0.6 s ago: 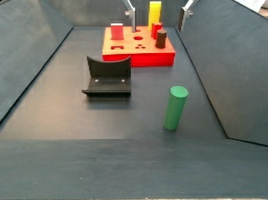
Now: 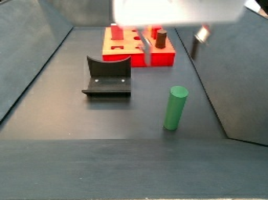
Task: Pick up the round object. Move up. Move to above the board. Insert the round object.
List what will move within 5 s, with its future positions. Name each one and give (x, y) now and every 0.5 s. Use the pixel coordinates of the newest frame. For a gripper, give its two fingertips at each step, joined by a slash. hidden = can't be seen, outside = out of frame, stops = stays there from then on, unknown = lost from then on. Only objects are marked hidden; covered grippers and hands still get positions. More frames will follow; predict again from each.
green cylinder peg: (175, 108) (175, 108) (175, 108) (176, 108) (177, 108) (178, 108) (180, 96) (186, 79) (195, 53) (204, 26) (211, 4)
gripper: (151, 63)/(191, 59) (160, 90)/(197, 84) (159, 104)/(195, 96) (167, 110)/(188, 104) (170, 108)/(186, 105) (169, 109)/(185, 105) (171, 98)/(187, 95) (176, 83)/(193, 80) (183, 56)/(204, 52) (193, 25)/(215, 22) outside

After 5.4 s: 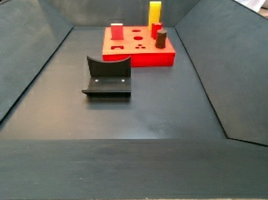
green cylinder peg: hidden hidden hidden hidden hidden hidden hidden (137, 5) (140, 18) (139, 23) (138, 32)
gripper: outside outside outside outside outside outside outside (130, 2)/(142, 2) (134, 16)/(145, 16) (133, 21)/(144, 21) (132, 30)/(142, 30)

